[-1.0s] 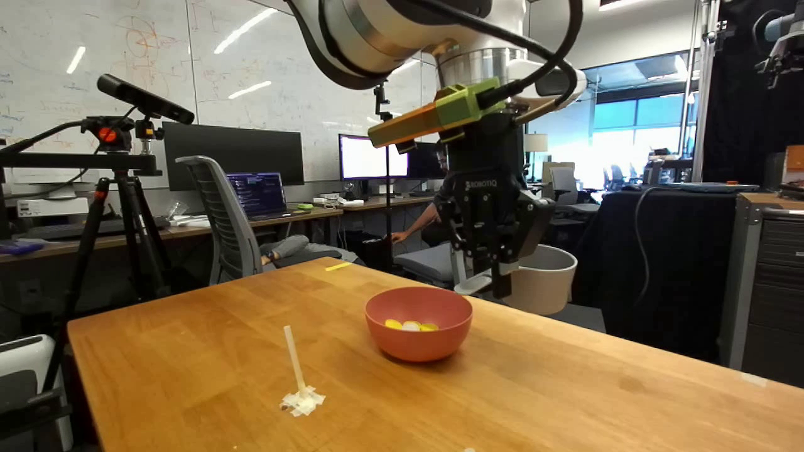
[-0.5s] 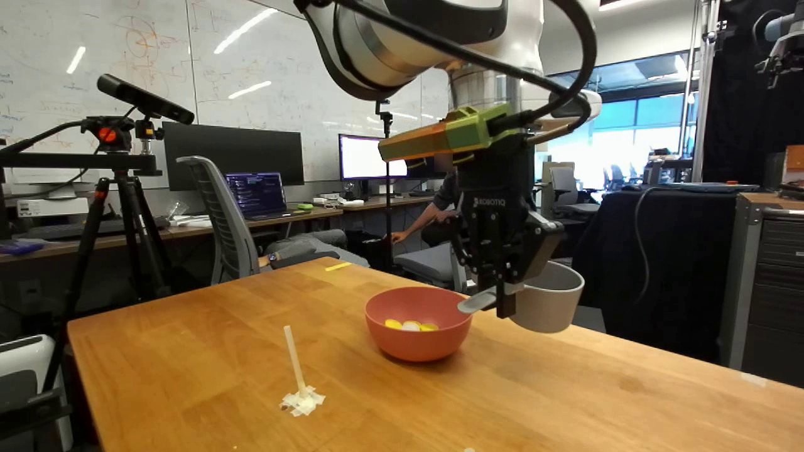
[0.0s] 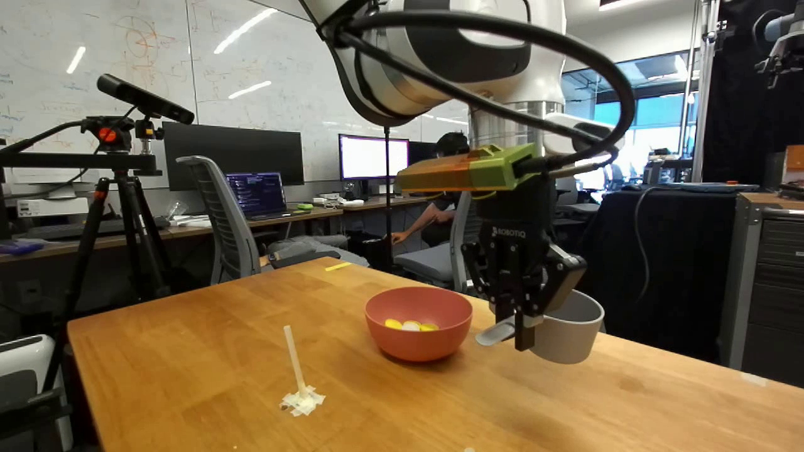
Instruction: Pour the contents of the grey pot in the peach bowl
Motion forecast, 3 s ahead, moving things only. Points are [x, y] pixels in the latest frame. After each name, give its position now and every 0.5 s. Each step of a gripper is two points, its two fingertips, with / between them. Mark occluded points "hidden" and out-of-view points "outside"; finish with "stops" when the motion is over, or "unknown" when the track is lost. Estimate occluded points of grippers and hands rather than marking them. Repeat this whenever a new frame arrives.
grey pot with handle: [557, 326] [554, 346] [551, 365] [548, 383] stops
gripper: [522, 348]/[505, 340] [521, 390]/[505, 381] [519, 414]/[503, 404] [534, 422]/[496, 400] [544, 402]/[484, 372] [538, 331]/[469, 308] [478, 324]/[414, 302]

